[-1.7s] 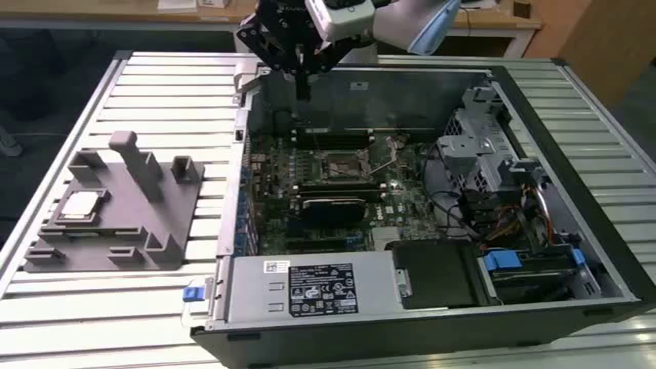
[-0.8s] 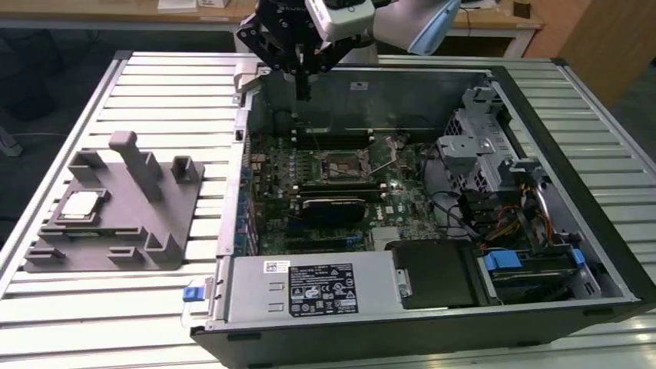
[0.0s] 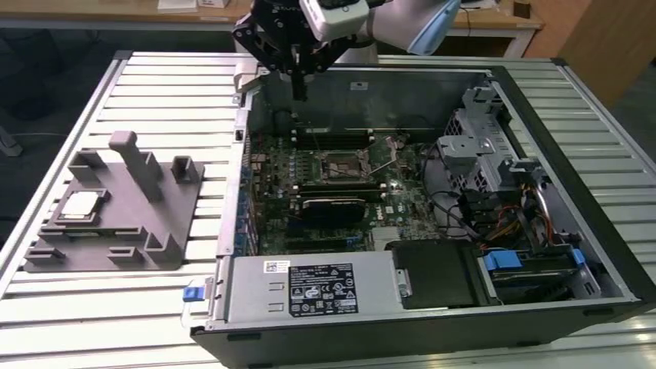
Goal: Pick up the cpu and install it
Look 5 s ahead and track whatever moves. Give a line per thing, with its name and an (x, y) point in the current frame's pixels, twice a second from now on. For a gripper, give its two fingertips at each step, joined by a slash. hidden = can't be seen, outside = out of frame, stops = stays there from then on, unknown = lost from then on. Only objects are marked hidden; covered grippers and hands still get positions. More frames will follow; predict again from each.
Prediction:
gripper: (299, 96)/(298, 96) (292, 96)/(292, 96) (285, 96)/(285, 96) (278, 96)/(277, 96) (269, 96)/(269, 96) (259, 97)/(259, 97) (250, 97)/(250, 97) (240, 97)/(239, 97) (229, 98)/(229, 98) (219, 98)/(218, 98) (208, 99)/(208, 99)

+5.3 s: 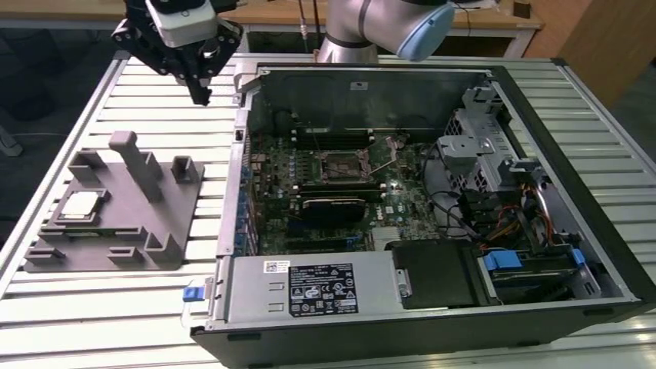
gripper: (202, 100)/(201, 100) (190, 103)/(190, 103) (177, 105)/(176, 105) (163, 107)/(163, 107) (151, 109)/(151, 109) (140, 111)/(140, 111) (129, 113)/(129, 113) (119, 115)/(118, 115) (108, 117)/(108, 117) (98, 120)/(97, 120) (88, 123)/(88, 123)

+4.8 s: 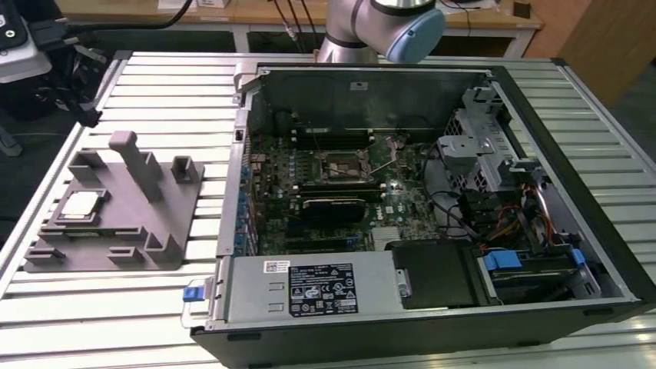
gripper: (92, 121)/(91, 121) (83, 125)/(82, 125) (76, 129)/(75, 128) (71, 133)/(71, 133) (67, 137)/(67, 137) (64, 140)/(64, 140) (64, 143)/(63, 143) (64, 143)/(63, 143) (65, 144)/(64, 144) (66, 146)/(65, 146) (67, 149)/(67, 149)

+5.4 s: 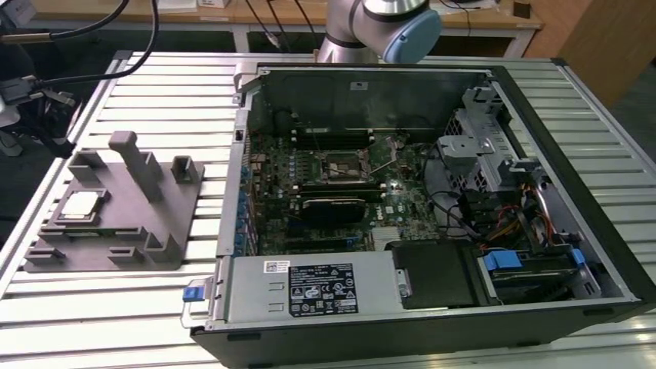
gripper: (67, 152)/(67, 152) (69, 156)/(68, 156) (70, 160)/(69, 160) (69, 164)/(69, 164) (68, 169)/(68, 169) (71, 173)/(70, 173) (71, 176)/(71, 176) (72, 180)/(72, 180) (74, 185)/(73, 185) (75, 190)/(75, 190) (75, 191)/(74, 191)

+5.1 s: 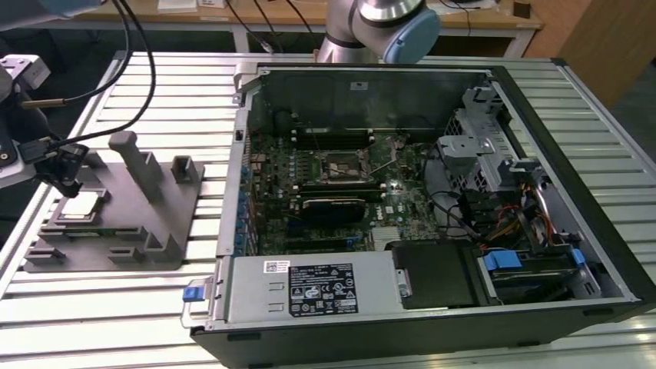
gripper: (75, 191)/(74, 191) (76, 192)/(76, 192) (76, 194)/(76, 194) (77, 196)/(76, 196) (79, 199)/(78, 199) (79, 199)/(79, 199) (79, 199)/(79, 199) (83, 199)/(74, 199) (89, 199)/(67, 199) stops

